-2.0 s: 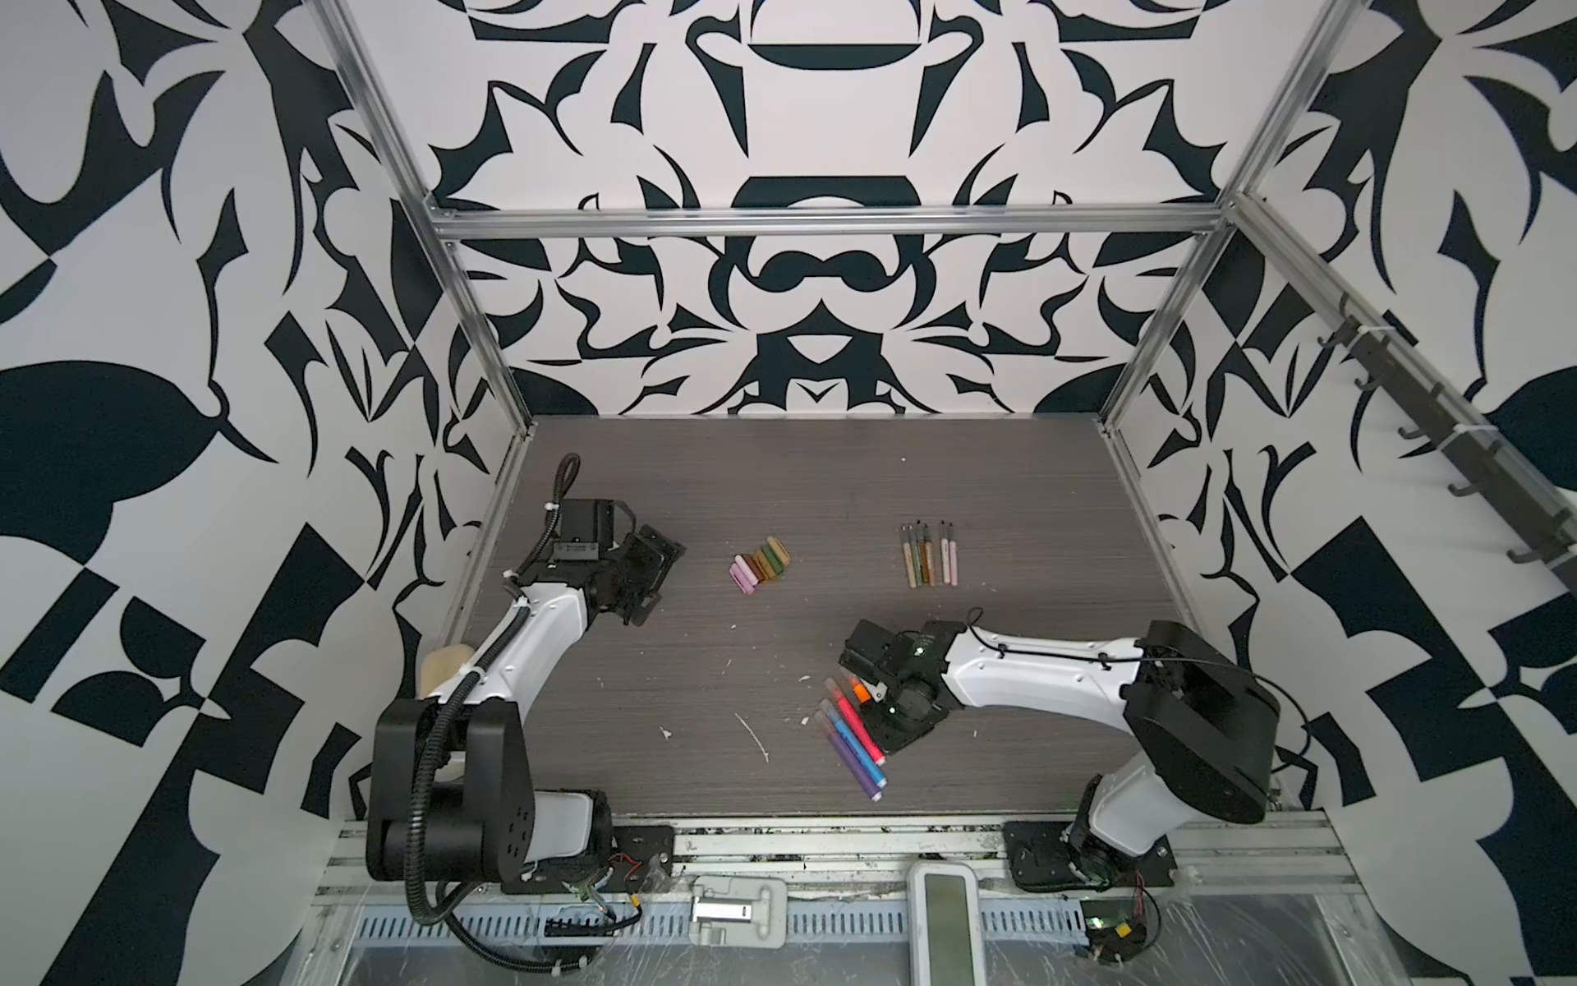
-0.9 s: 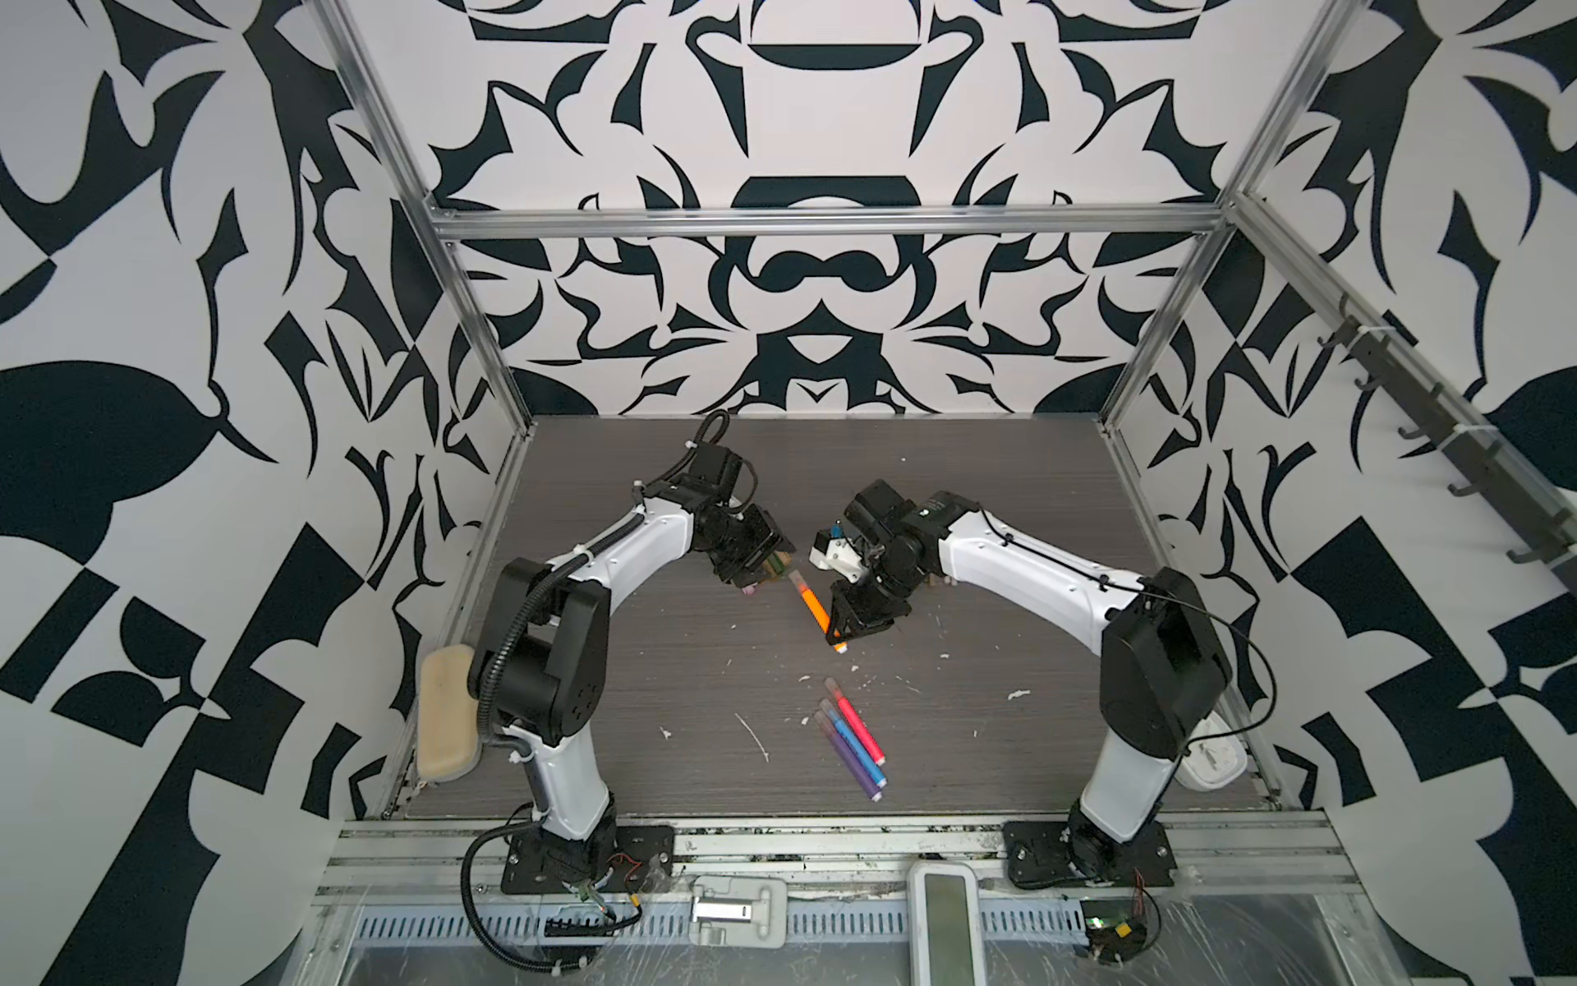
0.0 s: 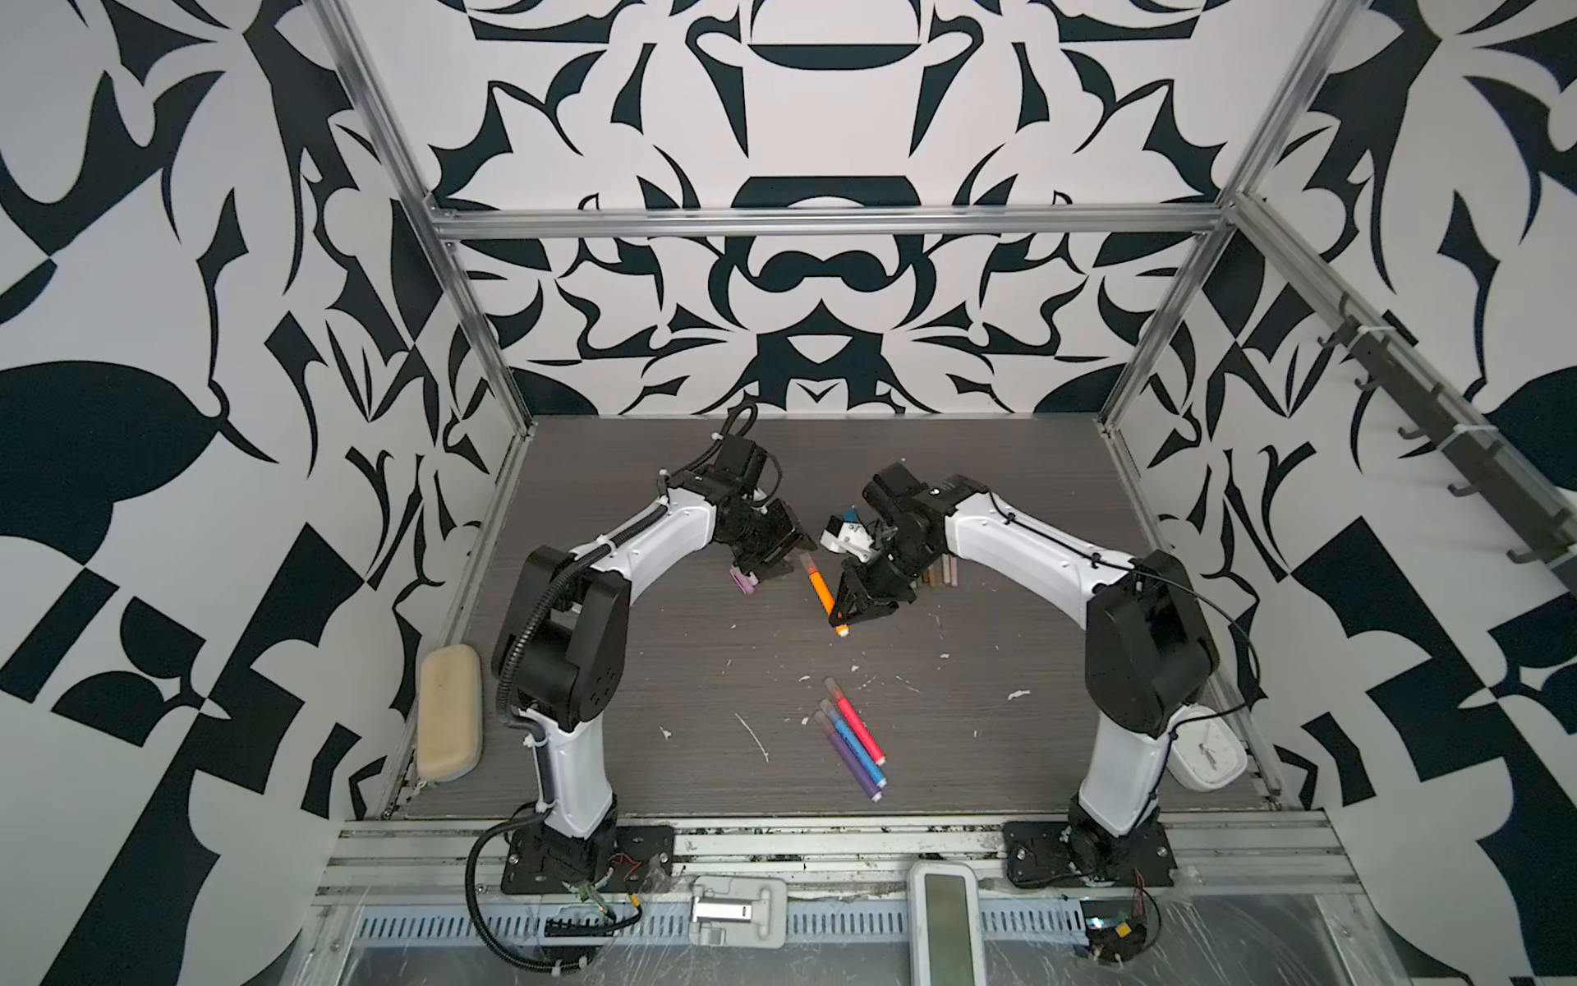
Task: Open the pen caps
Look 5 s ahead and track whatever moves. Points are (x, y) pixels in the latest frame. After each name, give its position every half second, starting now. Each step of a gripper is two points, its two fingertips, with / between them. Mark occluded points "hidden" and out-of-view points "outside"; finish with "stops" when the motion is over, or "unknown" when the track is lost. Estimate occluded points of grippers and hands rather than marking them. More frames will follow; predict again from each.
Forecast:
orange pen: (825, 594) (825, 592) (828, 594) (831, 586) (836, 571) (842, 568) (854, 580) (877, 615) (875, 621) (877, 621) (913, 595)
translucent orange pen cap: (806, 560) (806, 560) (806, 562) (804, 557) (809, 546) (810, 534) (778, 516) (705, 549) (708, 586) (721, 585) (728, 586)
robot's left gripper: (794, 568)/(817, 548) (811, 562)/(818, 557) (811, 561)/(816, 556) (808, 560)/(813, 554) (815, 548)/(819, 542) (822, 545)/(826, 539) (739, 462)/(742, 456) (701, 559)/(706, 554) (709, 590)/(714, 586) (719, 584)/(733, 571) (723, 583)/(736, 571)
robot's right gripper: (832, 623)/(838, 623) (833, 618)/(838, 618) (860, 571)/(897, 562) (866, 584)/(894, 582) (834, 595)/(850, 596) (832, 586)/(837, 586) (860, 620)/(865, 620) (871, 636)/(877, 636) (868, 639)/(874, 640) (871, 637)/(877, 638) (885, 628)/(891, 629)

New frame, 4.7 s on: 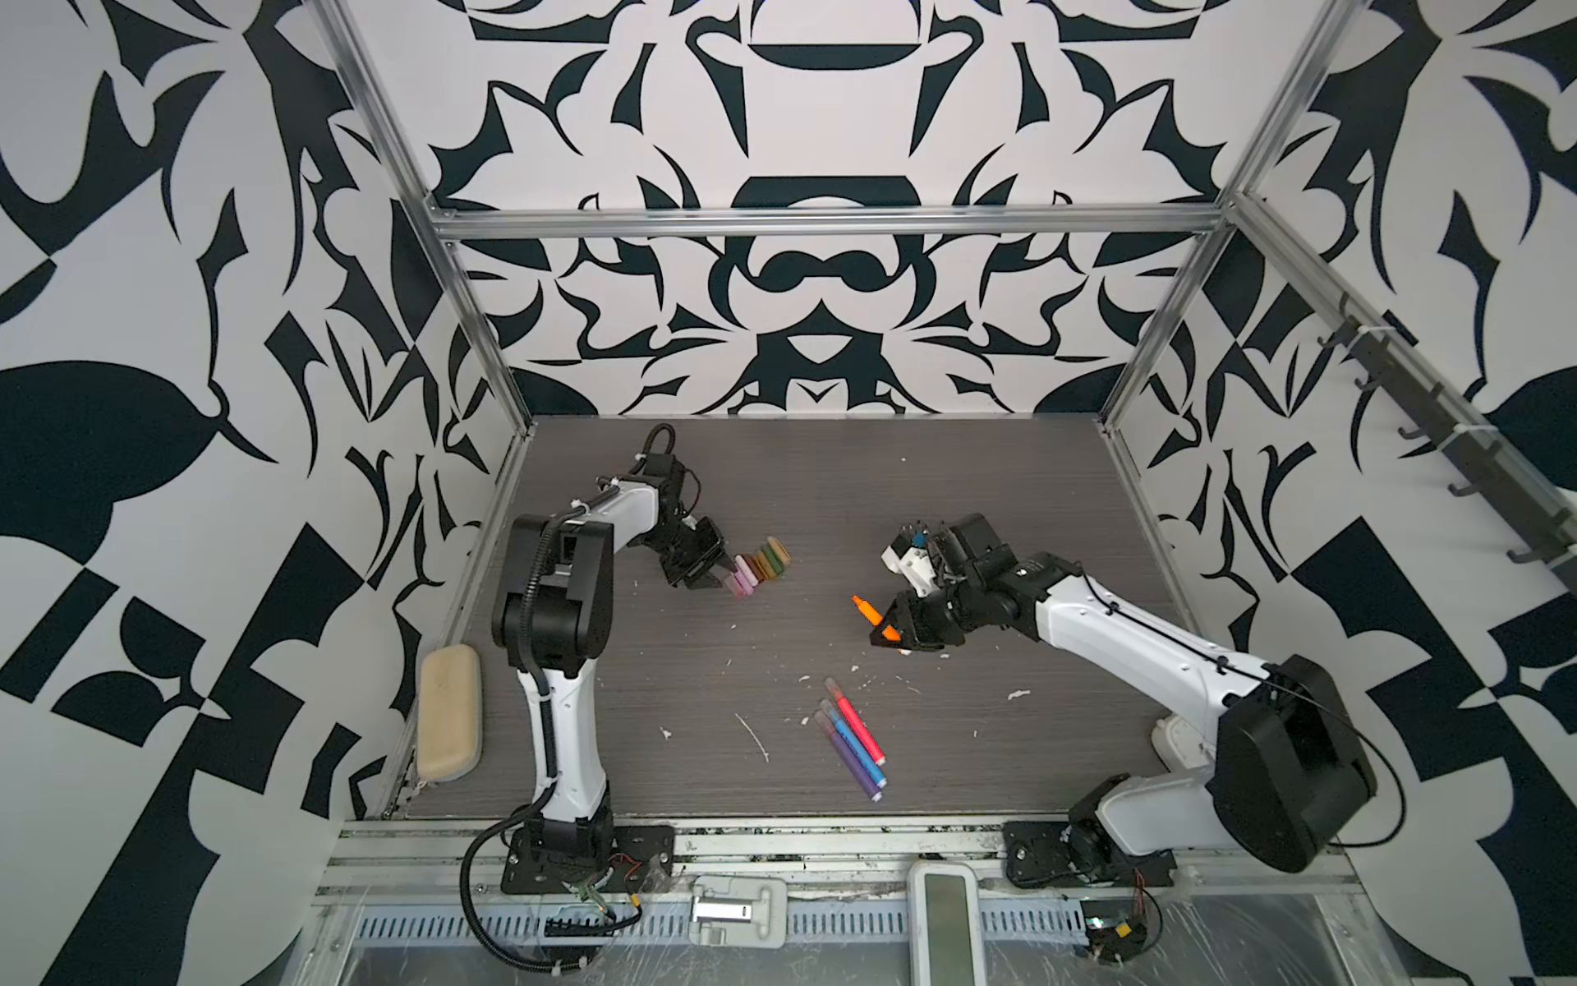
orange pen: (877, 621) (936, 577) (981, 544) (973, 551) (961, 555) stops
robot's right gripper: (872, 640)/(878, 640) (924, 584)/(930, 586) (967, 554)/(973, 557) (963, 560)/(969, 563) (957, 558)/(969, 565) (951, 559)/(956, 563) (947, 553)/(957, 560) (893, 571)/(906, 571) (861, 729)/(876, 720) stops

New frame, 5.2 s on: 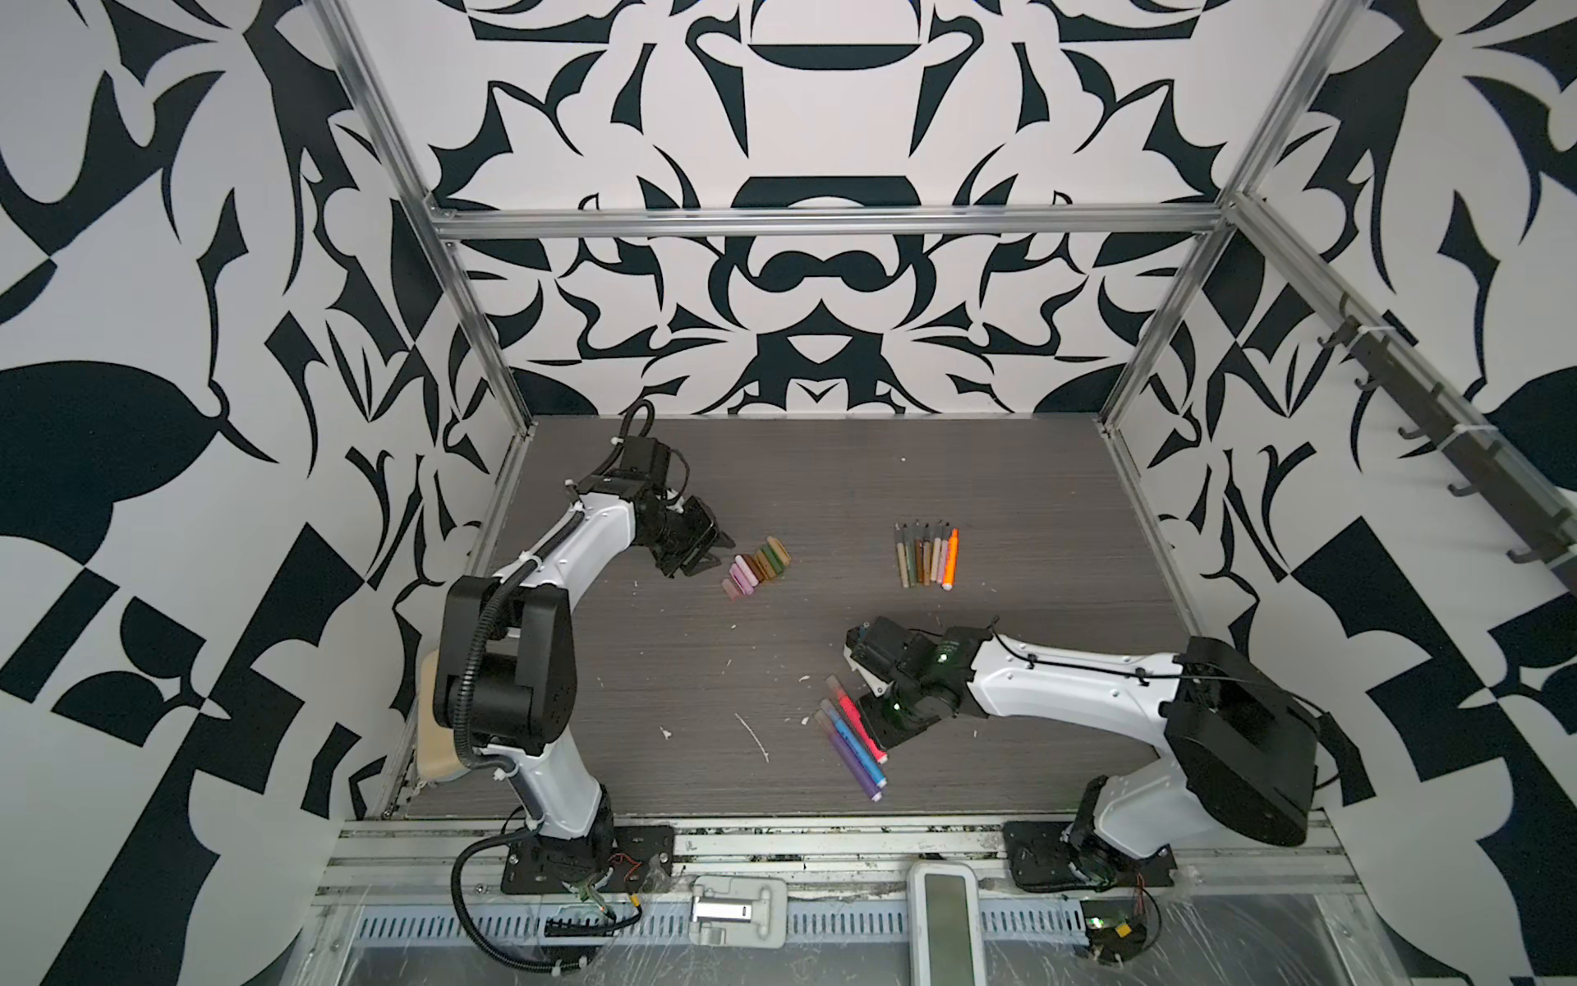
red pen: (855, 722) (855, 722) (855, 722) (856, 722) (861, 718) (874, 706) (885, 694) (887, 693) (892, 683) (853, 609) (848, 614)
translucent pink pen cap: (833, 688) (833, 688) (833, 688) (833, 688) (835, 688) (846, 677) (856, 668) (857, 668) (870, 651) (830, 577) (825, 579)
robot's left gripper: (722, 560)/(735, 545) (743, 563)/(757, 547) (740, 560)/(754, 544) (734, 564)/(748, 548) (733, 563)/(747, 547) (733, 562)/(747, 546) (734, 562)/(747, 546) (734, 563)/(747, 546) (733, 567)/(755, 542) (784, 586)/(810, 564) (800, 571)/(825, 549)
robot's right gripper: (871, 730)/(879, 727) (888, 700)/(904, 694) (863, 743)/(877, 731) (867, 741)/(882, 731) (870, 745)/(886, 733) (904, 716)/(920, 709) (886, 723)/(934, 697) (888, 718)/(924, 698) (902, 711)/(907, 707) (861, 637)/(867, 634) (855, 637)/(861, 636)

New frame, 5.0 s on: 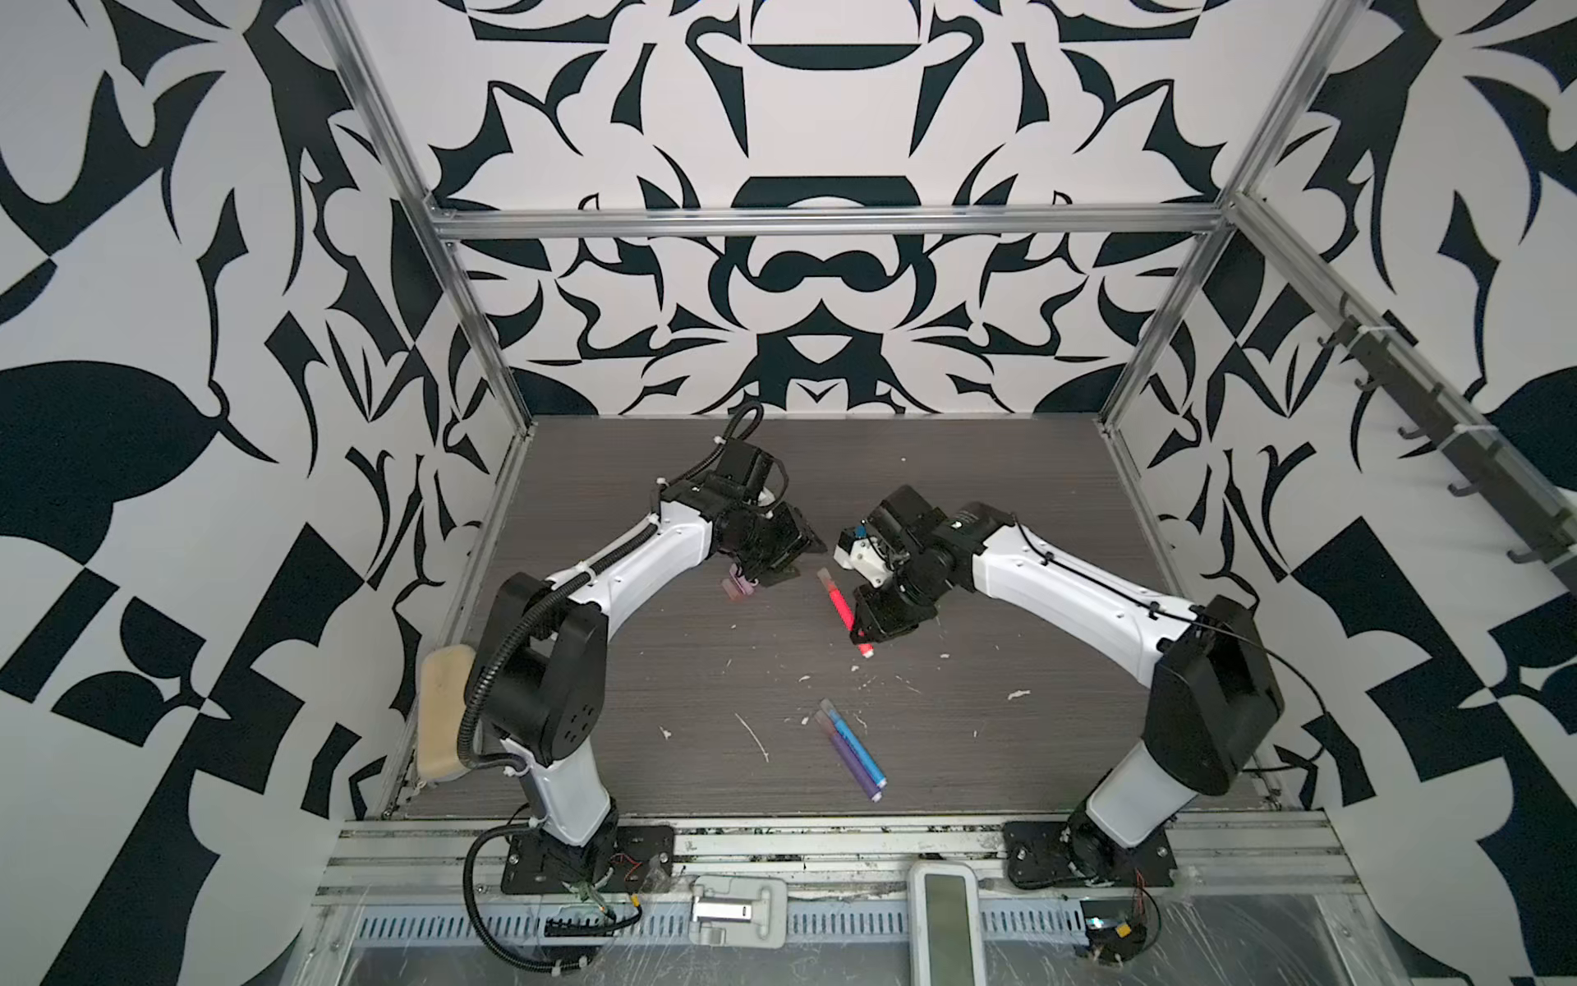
red pen: (848, 614) (838, 601) (838, 604) (840, 602) (836, 598) (863, 630) (873, 636) stops
translucent pink pen cap: (825, 579) (818, 567) (818, 569) (818, 567) (800, 545) (739, 554) (720, 578) stops
robot's left gripper: (800, 571)/(825, 549) (811, 577)/(831, 560) (823, 567)/(824, 566) (822, 567)/(827, 563) (814, 557)/(819, 552) (718, 529)/(723, 524) (715, 592)/(720, 587) (719, 591)/(723, 586) (716, 591)/(729, 578) stops
robot's right gripper: (855, 637)/(861, 636) (844, 625)/(849, 624) (842, 625)/(848, 624) (834, 609)/(850, 608) (830, 614)/(834, 614) (862, 654)/(867, 654) stops

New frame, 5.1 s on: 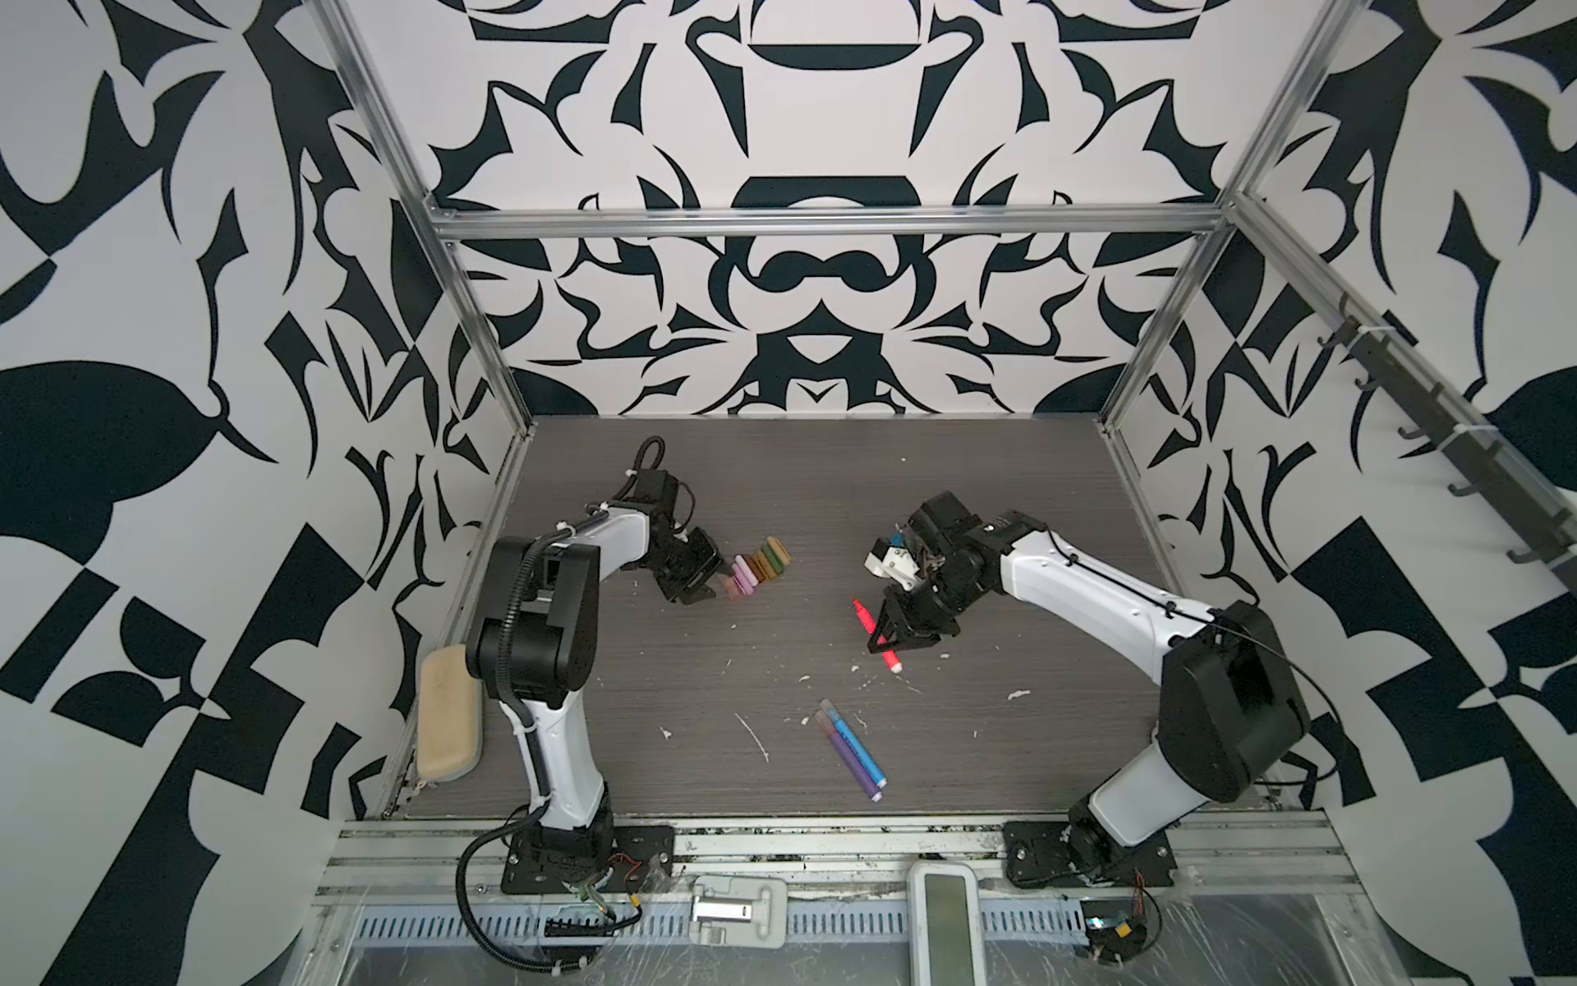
red pen: (877, 634) (877, 634) (877, 634) (877, 634) (877, 636) (893, 622) (953, 578) (972, 554) stops
translucent pink pen cap: (722, 587) (722, 588) (716, 600) (711, 613) (730, 612) (748, 607) stops
robot's left gripper: (714, 592)/(732, 573) (701, 607)/(726, 582) (695, 603)/(718, 582) (703, 620)/(720, 604) (697, 615)/(719, 596) (705, 612)/(723, 593) (705, 602)/(723, 582) (699, 592)/(718, 571) stops
robot's right gripper: (871, 649)/(877, 649) (871, 648)/(876, 648) (869, 646)/(874, 646) (870, 650)/(876, 650) (871, 650)/(876, 650) (876, 646)/(882, 646) (975, 560)/(981, 563) (967, 568)/(972, 571) (956, 559)/(971, 569) (947, 552)/(964, 564) (962, 549)/(984, 561)

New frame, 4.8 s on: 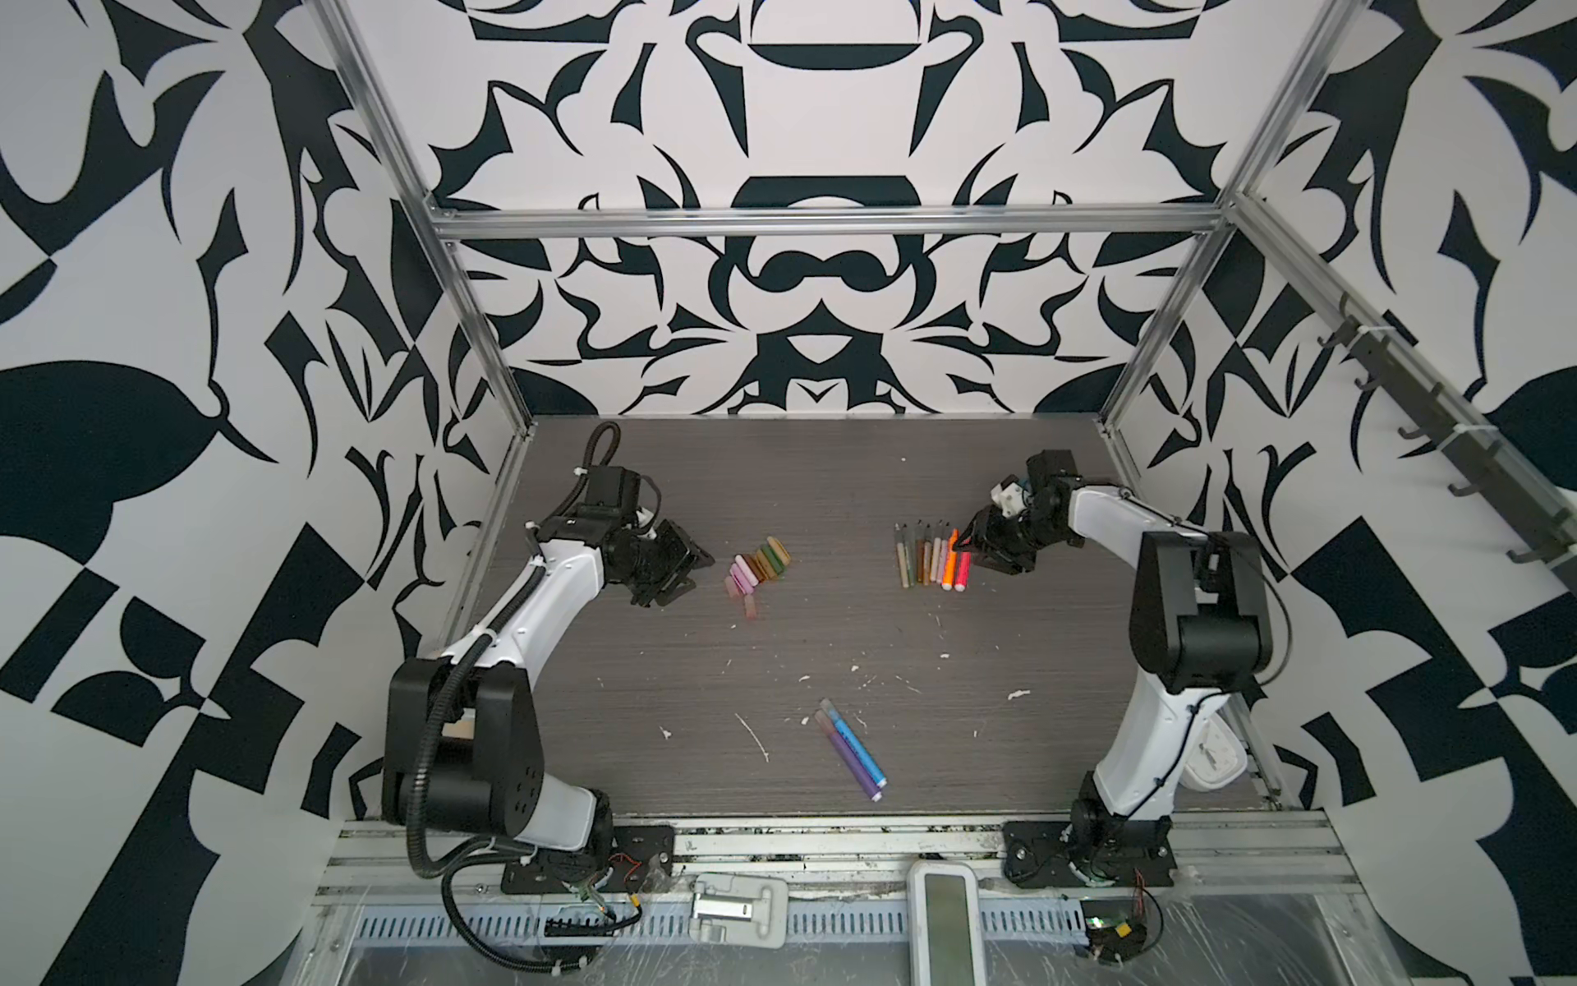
blue pen: (855, 744) (855, 744) (855, 744) (856, 743) (847, 730) (830, 715) hidden hidden (835, 707) stops
purple pen: (850, 757) (850, 757) (845, 761) (824, 775) (763, 818) (744, 833) (752, 815) (772, 771) (787, 718) (774, 678) (762, 670)
robot's left gripper: (694, 582)/(712, 560) (726, 619)/(743, 598) (740, 621)/(757, 601) (741, 621)/(759, 601) (749, 626)/(767, 606) (747, 628)/(765, 608) (713, 615)/(729, 593) (708, 621)/(724, 598) (715, 627)/(733, 602) (733, 642)/(753, 618) (737, 630)/(756, 607)
robot's right gripper: (954, 547)/(974, 561) (897, 659)/(920, 661) (879, 743)/(901, 738) (861, 759)/(875, 754) (862, 751)/(869, 748) (805, 736)/(827, 724) (746, 842)/(762, 818) (753, 841)/(760, 831) (797, 714)/(804, 709) (763, 689)/(771, 684) (757, 687)/(764, 683)

